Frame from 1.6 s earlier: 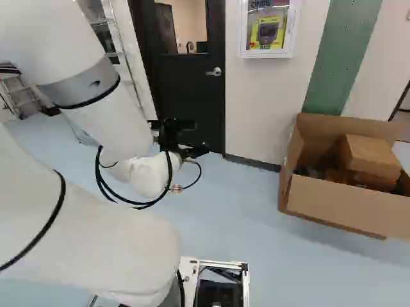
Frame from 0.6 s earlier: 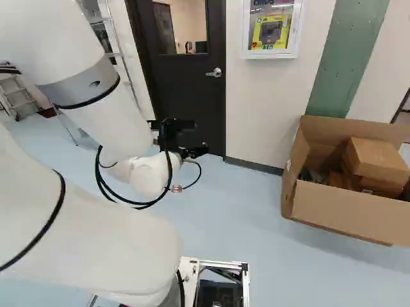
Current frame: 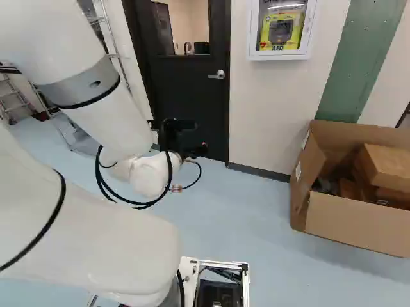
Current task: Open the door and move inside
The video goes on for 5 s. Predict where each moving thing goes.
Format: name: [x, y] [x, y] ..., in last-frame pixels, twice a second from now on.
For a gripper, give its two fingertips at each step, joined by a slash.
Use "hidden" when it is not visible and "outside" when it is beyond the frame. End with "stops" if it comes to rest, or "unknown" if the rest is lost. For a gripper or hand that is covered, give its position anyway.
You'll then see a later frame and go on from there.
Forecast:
black door with window and silver lever handle: [186, 76] [188, 78] [190, 80] [194, 82] [198, 86] [195, 88] [183, 91] [172, 92] [160, 94] [150, 95] [145, 97]

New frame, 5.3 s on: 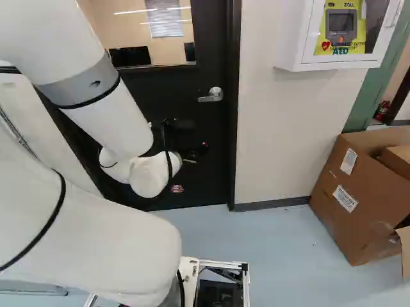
black two-finger gripper: [164, 145]/[204, 145] [164, 145]/[204, 145] [165, 136]/[205, 136] [167, 126]/[205, 125] [168, 116]/[204, 115] [168, 106]/[204, 105] [168, 96]/[202, 95] [169, 88]/[202, 86] [171, 88]/[203, 88] [174, 93]/[204, 93] [176, 100]/[205, 100]

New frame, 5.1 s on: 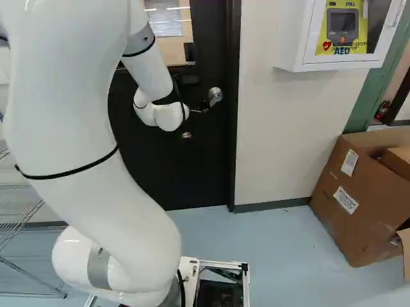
black two-finger gripper: [177, 101]/[206, 102] [179, 107]/[207, 109] [180, 111]/[208, 113] [182, 115]/[209, 118] [185, 116]/[211, 120] [187, 116]/[213, 122] [189, 116]/[214, 123] [189, 113]/[213, 120] [187, 111]/[210, 118] [183, 109]/[205, 115] [177, 109]/[199, 113]

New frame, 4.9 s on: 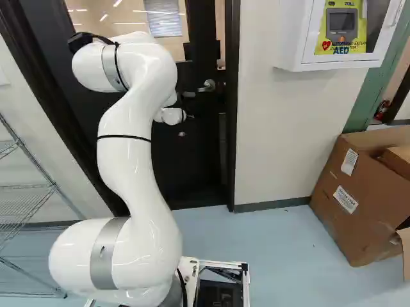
black two-finger gripper: [178, 109]/[200, 113] [173, 108]/[194, 111] [173, 109]/[194, 111] [172, 110]/[195, 113] [172, 111]/[195, 114] [171, 113]/[196, 116] [172, 117]/[198, 120] [172, 121]/[200, 124] [173, 125]/[202, 127] stops

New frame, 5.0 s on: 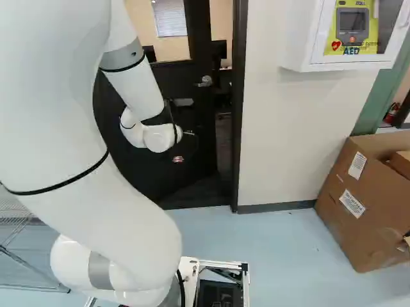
black door with window and silver lever handle: [138, 91] [162, 92] [167, 93] [165, 94] [163, 96] [162, 98] [160, 100] [158, 103] [156, 105] stops

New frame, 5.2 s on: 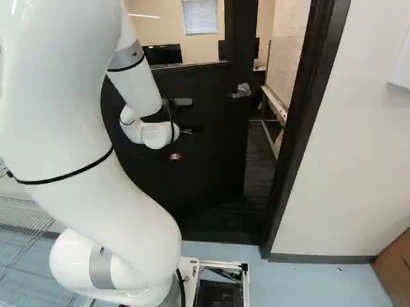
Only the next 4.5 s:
black door with window and silver lever handle: [154, 107] [153, 106] [149, 104] [142, 103] [135, 101] [128, 100] [122, 98] [116, 97] [113, 96] [110, 96]
black two-finger gripper: [171, 125]/[201, 128] [170, 123]/[198, 127] [171, 120]/[198, 127] [170, 118]/[195, 123] [169, 115]/[193, 120] [166, 114]/[189, 118] [162, 112]/[183, 116] [158, 112]/[178, 114] [155, 111]/[175, 113] [154, 112]/[174, 113]

